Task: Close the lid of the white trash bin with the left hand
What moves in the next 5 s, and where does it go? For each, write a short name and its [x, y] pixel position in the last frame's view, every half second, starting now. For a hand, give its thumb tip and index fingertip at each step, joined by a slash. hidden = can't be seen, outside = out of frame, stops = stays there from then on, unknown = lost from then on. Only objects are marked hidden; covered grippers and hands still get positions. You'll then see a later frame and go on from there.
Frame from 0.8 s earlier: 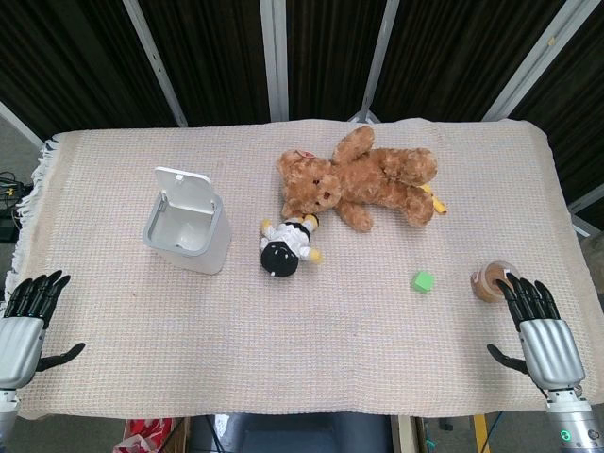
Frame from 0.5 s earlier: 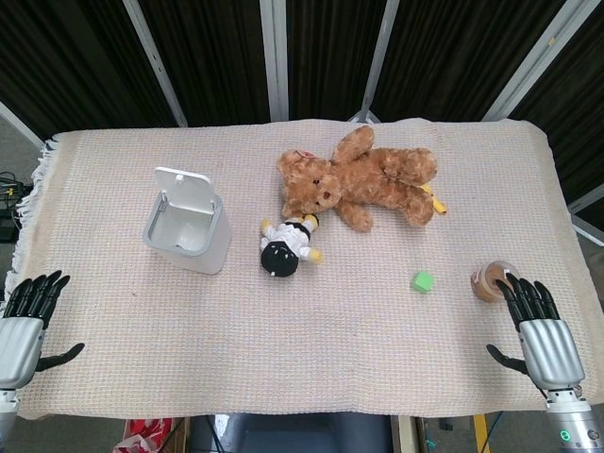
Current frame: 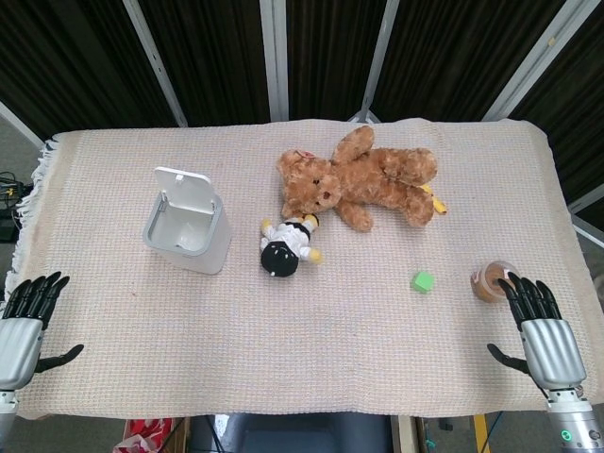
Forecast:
white trash bin lid: [186, 191] [186, 191] [186, 191] [186, 191] [186, 191] [185, 193] [184, 204] [183, 216] [182, 220] stops
left robot hand: [83, 345]/[69, 277] [77, 275]/[75, 218] [104, 215]/[113, 169] [151, 186]/[165, 153] [177, 184]/[190, 165] [176, 190]/[188, 176] [164, 212]/[176, 200] [155, 233]/[169, 222] [158, 240]/[173, 227] [162, 241]/[176, 228] [161, 244]/[175, 231]

